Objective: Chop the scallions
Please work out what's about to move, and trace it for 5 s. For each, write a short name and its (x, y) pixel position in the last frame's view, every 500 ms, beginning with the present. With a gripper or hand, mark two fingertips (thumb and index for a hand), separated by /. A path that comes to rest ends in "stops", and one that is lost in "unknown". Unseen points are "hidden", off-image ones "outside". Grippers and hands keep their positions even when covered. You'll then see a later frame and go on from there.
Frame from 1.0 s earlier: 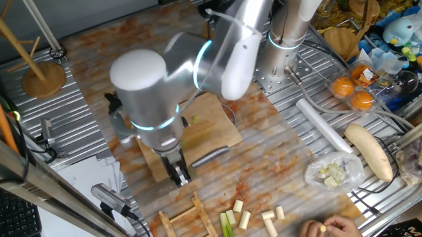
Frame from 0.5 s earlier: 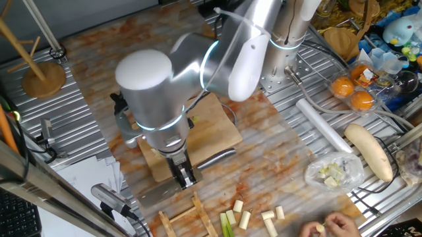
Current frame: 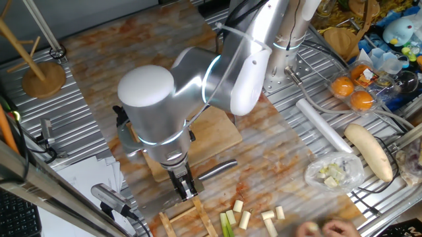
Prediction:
hand on the right: (326, 232)/(323, 227) (317, 234)/(318, 226) (337, 213)/(336, 201) (323, 236)/(326, 230) outside outside outside outside (322, 236)/(324, 233) (350, 195)/(346, 185) (345, 196)/(346, 179)

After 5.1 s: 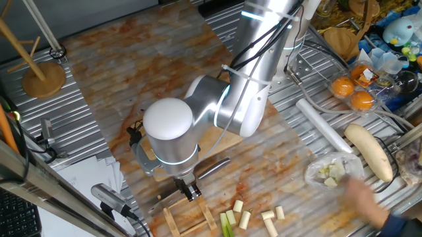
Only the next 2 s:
hand on the right: (342, 198)/(344, 180) (329, 223)/(327, 216) (323, 228)/(320, 220) (319, 227)/(316, 217) (316, 227)/(313, 215)
gripper: (190, 192)/(190, 192) (192, 194)/(189, 189) (195, 183)/(191, 179) (192, 161)/(188, 156) (184, 133)/(184, 132)

